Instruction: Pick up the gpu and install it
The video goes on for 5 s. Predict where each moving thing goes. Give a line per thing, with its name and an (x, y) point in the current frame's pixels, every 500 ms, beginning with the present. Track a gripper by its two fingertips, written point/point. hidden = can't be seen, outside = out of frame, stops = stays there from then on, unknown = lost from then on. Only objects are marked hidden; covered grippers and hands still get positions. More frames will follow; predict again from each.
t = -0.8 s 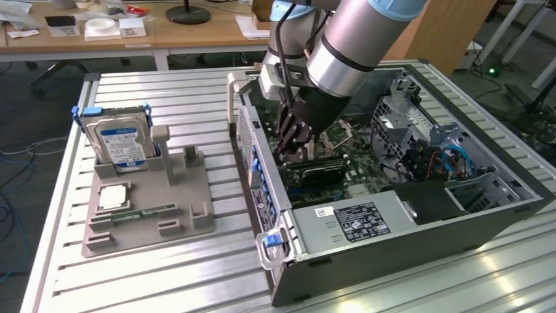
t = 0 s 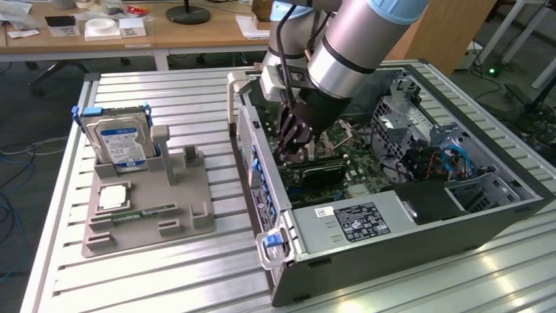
gripper: (276, 163)/(276, 163) (279, 162)/(279, 162) (287, 162)/(287, 162) (288, 160)/(288, 160) (288, 161)/(288, 161) (282, 160)/(282, 161) (276, 160)/(276, 160) (276, 160)/(277, 160) (275, 159)/(275, 159) (276, 161)/(276, 161) (276, 163)/(276, 164)

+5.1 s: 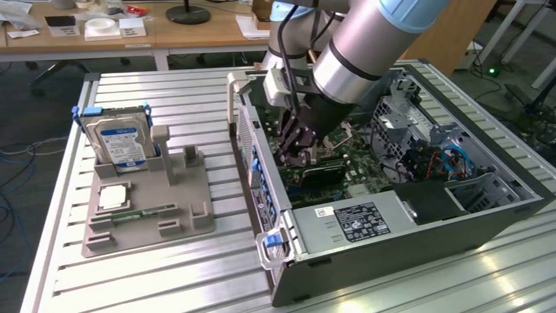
gripper: (276, 164)/(276, 164) (276, 162)/(276, 162) (275, 162)/(276, 162) (275, 163)/(275, 163) (275, 163)/(275, 163) (275, 164)/(275, 164) (274, 163)/(274, 164) (274, 163)/(274, 163) (278, 162)/(278, 162) (286, 162)/(286, 162) (293, 162)/(293, 162)

